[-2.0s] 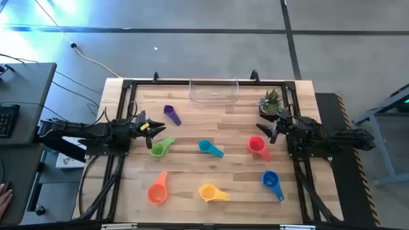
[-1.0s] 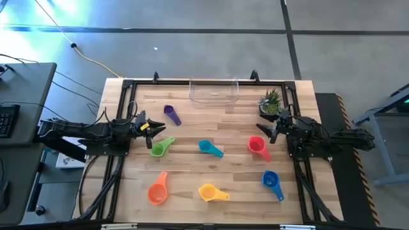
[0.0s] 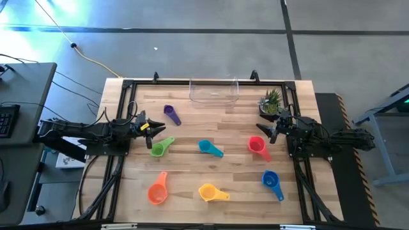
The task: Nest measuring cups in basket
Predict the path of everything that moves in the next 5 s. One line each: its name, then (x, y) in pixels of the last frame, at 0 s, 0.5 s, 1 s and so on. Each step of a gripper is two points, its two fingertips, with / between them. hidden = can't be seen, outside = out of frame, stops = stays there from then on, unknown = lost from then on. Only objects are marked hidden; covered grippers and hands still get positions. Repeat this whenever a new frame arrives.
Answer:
robot's left gripper: (165, 125)/(166, 128) (165, 125)/(166, 128) (165, 125)/(166, 128) (165, 125)/(166, 128) (165, 125)/(166, 128) (165, 125)/(166, 128) (165, 125)/(166, 128) (165, 125)/(166, 127) (165, 122)/(165, 125) (163, 119)/(165, 122) (160, 112)/(162, 114)

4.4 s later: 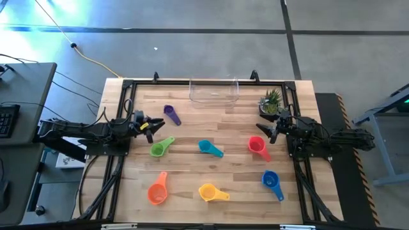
robot's left gripper: (164, 120)/(165, 123) (160, 113)/(163, 115) (159, 107)/(159, 111) (156, 104)/(157, 109) (150, 105)/(152, 109) (155, 108)/(155, 110) (162, 130)/(165, 131) (156, 151)/(161, 151) (147, 166)/(153, 169) (141, 178)/(147, 182) (144, 181)/(150, 184)

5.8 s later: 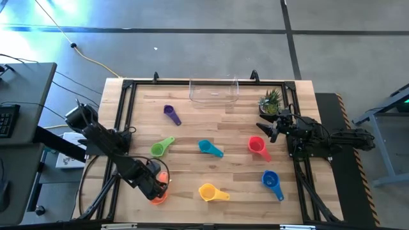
orange measuring cup: (158, 190) (160, 188) (163, 185) (169, 179) (176, 171) (180, 165) (179, 161) stops
robot's left gripper: (150, 185)/(156, 189) (153, 185)/(156, 187) (156, 183)/(157, 184) (165, 177)/(166, 178) (173, 166)/(173, 166) (176, 159)/(176, 159) (178, 155)/(178, 156) (179, 152)/(179, 152) (179, 151)/(179, 151) (180, 153)/(180, 153) (181, 154)/(180, 155)
robot's right gripper: (256, 124)/(259, 116) (256, 124)/(259, 116) (256, 124)/(259, 116) (256, 122)/(259, 115) (257, 121)/(259, 115) (258, 118)/(259, 114) stops

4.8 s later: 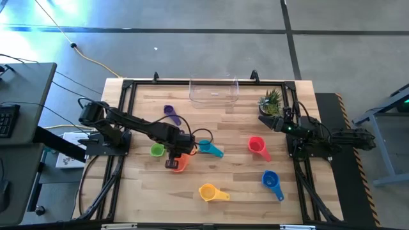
robot's left gripper: (180, 155)/(180, 155) (181, 153)/(181, 156) (184, 151)/(183, 156) (180, 147)/(180, 151) (183, 139)/(184, 143) (183, 136)/(185, 140) stops
robot's right gripper: (258, 117)/(258, 117) (258, 117)/(258, 117) (258, 118)/(258, 117) (262, 114)/(260, 112) (261, 111)/(262, 106) (254, 121)/(257, 114) (249, 135)/(251, 128) (250, 143)/(252, 134) (254, 137)/(260, 126) (251, 146)/(257, 135) (251, 153)/(257, 142)

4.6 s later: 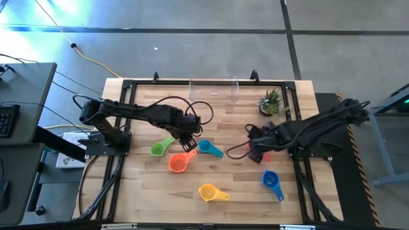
red measuring cup: (258, 147) (258, 147) (258, 147) (258, 147) (257, 148) (254, 148) (246, 146) (244, 157) (242, 171) stops
robot's left gripper: (185, 135)/(188, 139) (185, 136)/(187, 140) (185, 136)/(188, 140) (185, 136)/(188, 140) (185, 136)/(188, 140) (184, 138)/(187, 142) (184, 139)/(187, 144) (184, 144)/(186, 149) (190, 151)/(192, 159) (196, 157)/(198, 165) (197, 157)/(199, 165)
robot's right gripper: (251, 149)/(257, 138) (251, 153)/(257, 142) (253, 156)/(258, 145) (253, 155)/(257, 147) (255, 152)/(256, 151) (251, 151)/(251, 151) (242, 151)/(242, 151) (239, 164)/(239, 164) (238, 178)/(238, 178) stops

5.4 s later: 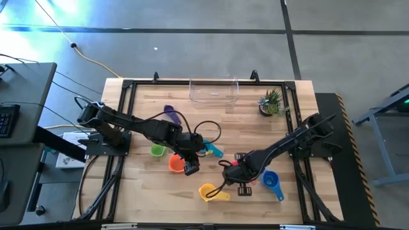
robot's left gripper: (197, 157)/(199, 165) (197, 157)/(199, 165) (197, 157)/(199, 165) (198, 155)/(199, 165) (210, 152)/(209, 162) (220, 150)/(218, 161) (229, 154)/(226, 165) (233, 161)/(229, 171) (233, 166)/(228, 174) stops
robot's right gripper: (238, 178)/(238, 178) (238, 178)/(237, 176) (235, 179)/(235, 177) (229, 176)/(230, 174) (228, 160)/(229, 158) (229, 130)/(231, 128) (230, 117)/(232, 115) stops

